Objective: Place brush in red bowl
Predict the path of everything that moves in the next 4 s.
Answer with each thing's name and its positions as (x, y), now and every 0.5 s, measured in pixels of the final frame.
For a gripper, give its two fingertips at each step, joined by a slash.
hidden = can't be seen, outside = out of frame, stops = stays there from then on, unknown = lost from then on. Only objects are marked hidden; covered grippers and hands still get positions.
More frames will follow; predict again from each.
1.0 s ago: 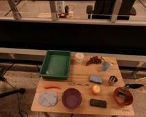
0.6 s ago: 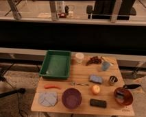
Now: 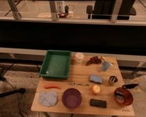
black-handled brush: (125, 90) (124, 89) (126, 88) (127, 88) (127, 89) (127, 89) (128, 90) (128, 91) (127, 90)
robot's right gripper: (132, 84)/(132, 83) (131, 83)/(131, 82) (133, 81)/(133, 80) (134, 81)/(133, 80) (133, 82)/(133, 81) (133, 83)/(133, 81) (135, 84)/(135, 82) (136, 87)/(134, 81) (138, 93)/(132, 74)

